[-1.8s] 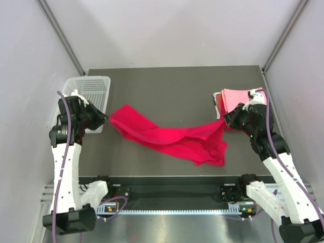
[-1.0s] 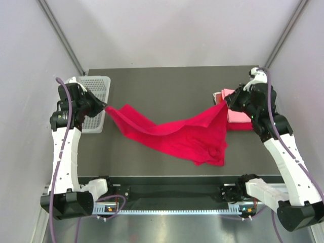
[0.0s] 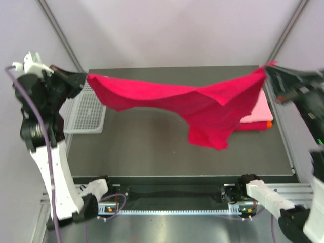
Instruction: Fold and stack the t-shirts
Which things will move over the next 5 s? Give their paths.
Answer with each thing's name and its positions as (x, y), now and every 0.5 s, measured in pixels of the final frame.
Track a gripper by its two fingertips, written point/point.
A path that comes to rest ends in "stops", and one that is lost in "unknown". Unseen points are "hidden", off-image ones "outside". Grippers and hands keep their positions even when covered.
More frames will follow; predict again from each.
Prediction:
crimson t-shirt: (190, 103) (199, 141) (167, 145) (172, 80) (169, 76) (166, 105) (168, 112) (166, 111) (165, 108) stops
robot's left gripper: (86, 73)/(86, 73) (66, 66)/(66, 66) (98, 87)/(98, 87) (77, 27)/(77, 27) (103, 91)/(103, 91) (103, 125)/(103, 125) (105, 136)/(105, 136) (104, 134)/(104, 134) (102, 125)/(102, 125) (104, 119)/(104, 119) (105, 115)/(105, 115)
robot's right gripper: (268, 63)/(268, 63) outside (225, 54)/(225, 54) (242, 1)/(242, 1) (217, 74)/(217, 74) (221, 127)/(221, 127) (222, 133)/(222, 133) (217, 111)/(217, 111) (214, 95)/(214, 95) (211, 84)/(211, 84) (208, 81)/(208, 81)

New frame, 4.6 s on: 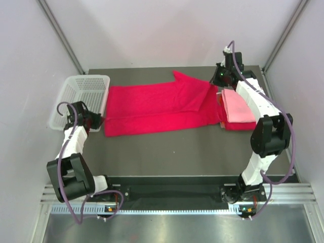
stack of folded shirts with pink top: (244, 108) (244, 108) (244, 108) (244, 108) (245, 108) (249, 106) (254, 105) stops
robot's left gripper: (104, 118)/(104, 118) (105, 114)/(105, 114) (100, 115)/(102, 106) (94, 121)/(99, 112) (102, 136)/(106, 127) (102, 136)/(106, 127) (104, 137)/(108, 128) (113, 141)/(116, 133) (113, 142)/(115, 135) (111, 140)/(113, 134) (115, 140)/(116, 134)
robot's right gripper: (210, 83)/(210, 83) (207, 81)/(207, 81) (201, 84)/(212, 87) (205, 111)/(216, 114) (213, 116)/(223, 121) (219, 111)/(230, 119) (227, 110)/(237, 119) (214, 117)/(222, 125) (218, 117)/(220, 120) (223, 119)/(223, 119) (225, 119)/(225, 119)

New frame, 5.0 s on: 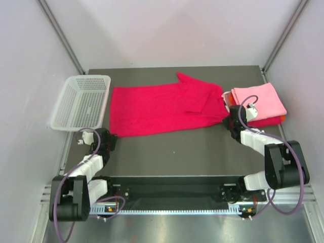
crimson t-shirt: (168, 107) (169, 108) (171, 114) (172, 120) (172, 127) stops
robot's left gripper: (115, 140)/(116, 135) (114, 136)/(114, 136) (109, 126)/(109, 126) (105, 134)/(105, 134) (106, 149)/(107, 143) (102, 129)/(110, 118) (114, 106)/(125, 100) (116, 106)/(126, 101) (116, 106)/(127, 102) (118, 105)/(123, 103) (118, 108)/(118, 108)
robot's right gripper: (225, 119)/(225, 119) (227, 121)/(227, 121) (232, 116)/(232, 116) (232, 134)/(232, 134) (232, 139)/(237, 144) (226, 114)/(234, 117) (215, 97)/(223, 98) (210, 88)/(217, 89) (209, 87)/(217, 89) stops

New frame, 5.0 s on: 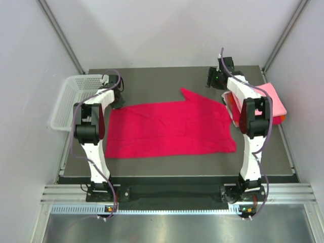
crimson t-shirt: (172, 128) (172, 128) (172, 128) (171, 129) (171, 129) (171, 130) (171, 130) (172, 128) (172, 127) (171, 132) (171, 135)
robot's left gripper: (118, 108)/(118, 108) (118, 105)/(118, 105) (119, 105)/(119, 105) (118, 105)/(118, 105) (118, 109)/(118, 109) (118, 108)/(118, 108) (118, 108)/(118, 108) (118, 108)/(118, 108) (118, 104)/(118, 104) (116, 112)/(116, 112) (115, 119)/(115, 119)
robot's right gripper: (206, 86)/(216, 88) (199, 95)/(207, 95) (202, 98)/(202, 98) (205, 96)/(205, 96) (202, 111)/(209, 110) (203, 95)/(211, 96) (200, 102)/(206, 104) (202, 97)/(202, 97) (205, 90)/(205, 90) (207, 102)/(207, 102) (210, 115)/(211, 115)

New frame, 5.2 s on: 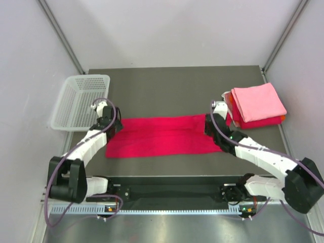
robot's left gripper: (112, 129)/(118, 126) (114, 125)/(125, 118) (118, 129)/(128, 122) (117, 129)/(128, 123) (130, 119)/(142, 114) (132, 119)/(144, 116) (147, 125)/(159, 124) (180, 124)/(192, 128) (197, 126)/(206, 134) (203, 130)/(208, 136) (202, 137)/(202, 137)
robot's right gripper: (208, 125)/(216, 125) (209, 114)/(219, 115) (215, 113)/(217, 113) (227, 123)/(232, 125) (203, 114)/(209, 114) (197, 117)/(202, 116) (203, 122)/(203, 122) (211, 128)/(211, 128) (214, 129)/(214, 129) (214, 128)/(214, 129) (217, 130)/(217, 131)

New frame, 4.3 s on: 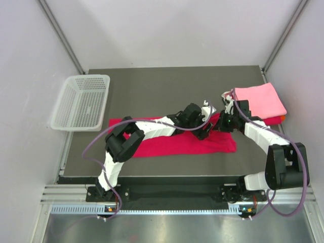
robot's left gripper: (201, 128)/(208, 136) (206, 133)/(206, 133) (200, 142)/(200, 142) (197, 141)/(198, 142) (192, 139)/(197, 142) (193, 140)/(198, 143) (188, 141)/(194, 143) (189, 143)/(194, 145) (173, 131)/(178, 131) (149, 128)/(154, 127) (149, 129)/(155, 128)
robot's right gripper: (213, 129)/(214, 129) (215, 127)/(215, 128) (224, 136)/(225, 137) (230, 132)/(238, 137) (225, 136)/(231, 140) (221, 139)/(225, 142) (226, 140)/(226, 140) (231, 139)/(236, 143) (230, 138)/(234, 141) (233, 138)/(233, 138) (237, 134)/(242, 137)

